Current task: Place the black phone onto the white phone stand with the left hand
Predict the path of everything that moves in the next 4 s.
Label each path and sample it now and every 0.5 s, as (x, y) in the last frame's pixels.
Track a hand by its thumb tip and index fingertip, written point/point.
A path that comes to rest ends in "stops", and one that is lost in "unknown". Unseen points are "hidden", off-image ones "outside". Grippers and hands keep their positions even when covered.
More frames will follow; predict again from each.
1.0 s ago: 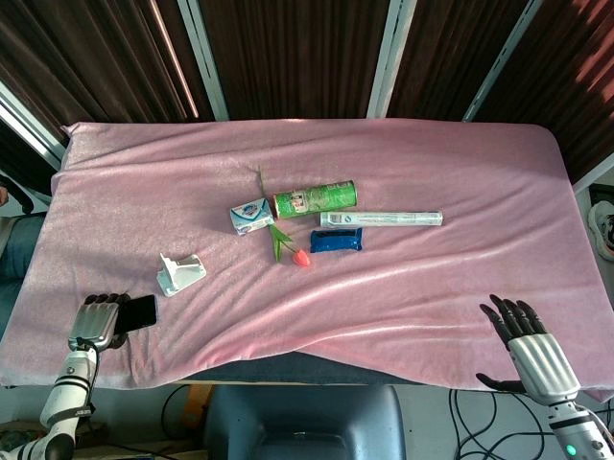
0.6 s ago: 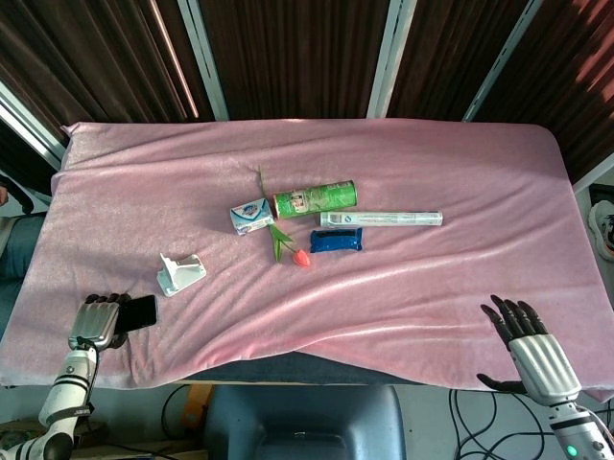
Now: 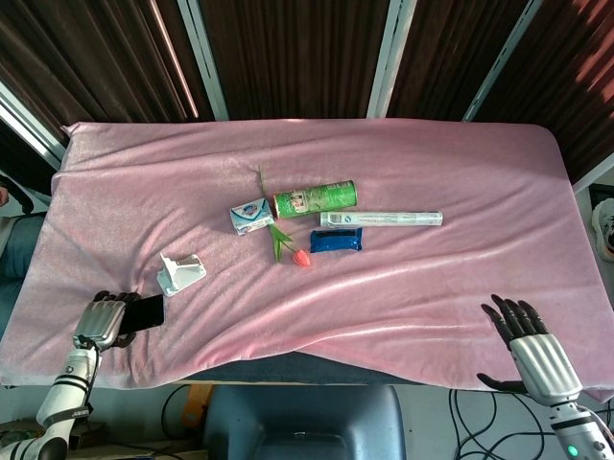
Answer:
black phone: (136, 314) (127, 277) (144, 262) (161, 261) (165, 259) stops
left hand: (134, 329)/(135, 294) (134, 294)/(132, 256) (154, 277)/(143, 245) (169, 274)/(159, 246) (175, 274)/(162, 246) (177, 273)/(165, 247) (176, 274)/(163, 250) (180, 277)/(165, 248) (177, 277)/(142, 231)

